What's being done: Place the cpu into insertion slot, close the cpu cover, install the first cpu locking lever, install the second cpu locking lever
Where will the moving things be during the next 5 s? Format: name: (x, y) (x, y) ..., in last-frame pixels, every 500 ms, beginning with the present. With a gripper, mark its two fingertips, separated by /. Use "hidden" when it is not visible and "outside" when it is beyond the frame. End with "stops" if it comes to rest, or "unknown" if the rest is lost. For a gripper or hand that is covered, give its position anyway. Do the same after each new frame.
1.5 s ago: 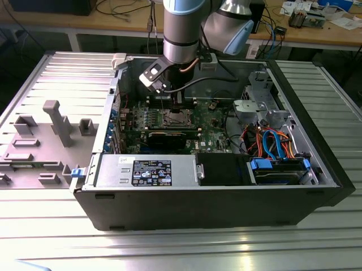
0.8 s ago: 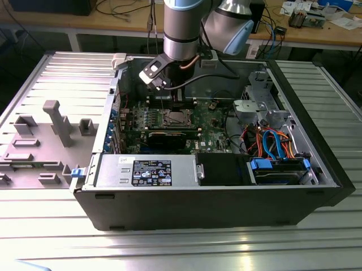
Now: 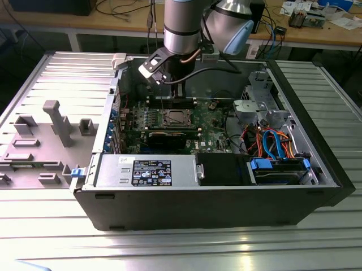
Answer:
gripper: (176, 105)/(176, 105) (176, 102)/(176, 102) (176, 99)/(176, 99) stops

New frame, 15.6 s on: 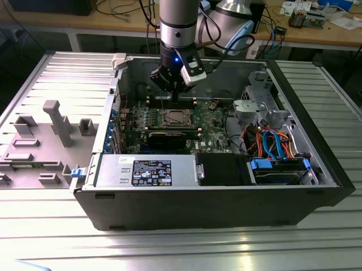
gripper: (175, 101)/(175, 101) (175, 101)/(175, 101) (175, 101)/(175, 101) (175, 101)/(175, 101) (174, 101)/(174, 101) (169, 101)/(169, 101) (162, 101)/(162, 101) (157, 101)/(156, 101) (156, 99)/(155, 99) stops

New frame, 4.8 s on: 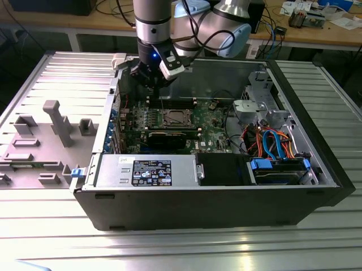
metal CPU locking lever: (162, 100) (162, 100) (162, 100) (163, 101) (168, 102) (172, 103) stops
gripper: (157, 97)/(157, 97) (157, 97)/(157, 97) (157, 97)/(157, 97) (158, 97)/(158, 97) (164, 97)/(164, 97) (164, 97)/(164, 97) (164, 97)/(164, 97) (164, 97)/(164, 97) (165, 96)/(165, 96) (167, 97)/(167, 97) (171, 99)/(171, 99)

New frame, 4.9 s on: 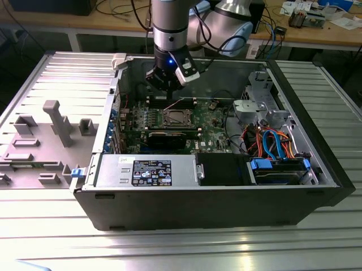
gripper: (170, 99)/(170, 99) (172, 100)/(172, 100) (172, 100)/(172, 100) (172, 100)/(172, 100) (173, 100)/(172, 100) (173, 100)/(173, 100) (175, 100)/(174, 100) (176, 100)/(176, 100) (178, 101)/(178, 101) (180, 102)/(180, 102) (181, 103)/(181, 103)

